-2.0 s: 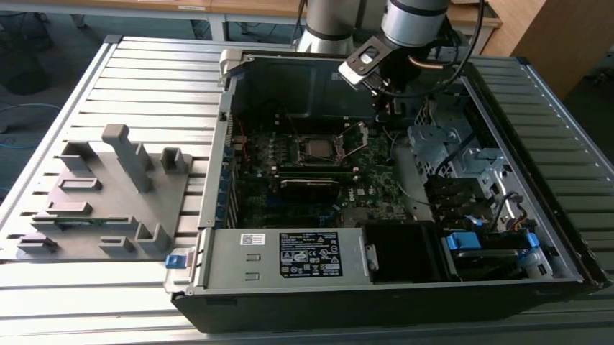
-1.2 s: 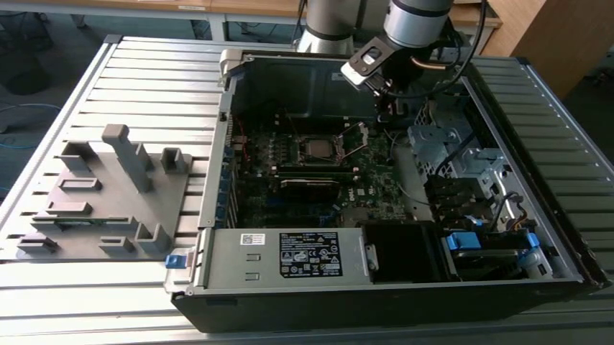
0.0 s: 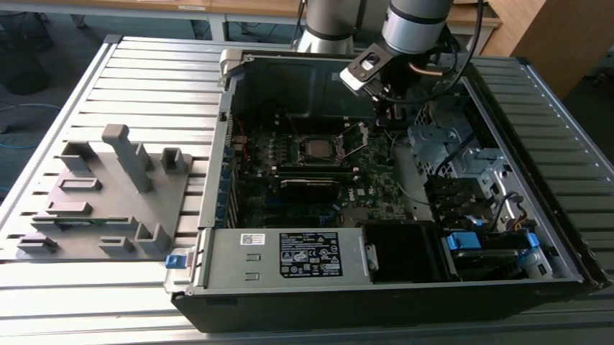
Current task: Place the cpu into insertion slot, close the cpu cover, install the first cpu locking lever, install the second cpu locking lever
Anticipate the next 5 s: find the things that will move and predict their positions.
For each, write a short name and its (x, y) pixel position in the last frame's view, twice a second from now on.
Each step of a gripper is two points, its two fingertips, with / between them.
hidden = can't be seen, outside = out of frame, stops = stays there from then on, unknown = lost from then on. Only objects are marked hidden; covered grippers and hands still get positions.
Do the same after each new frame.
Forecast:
metal CPU socket cover: (352, 141) (352, 141) (352, 141) (352, 141) (350, 140) (349, 140) (347, 139) (344, 140) (336, 143) (329, 146) (322, 148)
gripper: (377, 131)/(377, 131) (376, 132)/(376, 132) (376, 133)/(376, 133) (376, 134)/(376, 134) (375, 134)/(375, 134) (372, 134)/(372, 134) (366, 134)/(366, 134) (358, 134)/(358, 133) (349, 133)/(349, 133) (342, 133)/(342, 133) (341, 133)/(341, 133)

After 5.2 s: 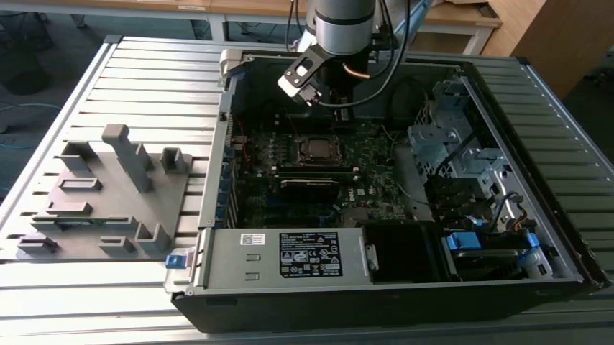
gripper: (341, 133)/(341, 133) (332, 134)/(332, 134) stops

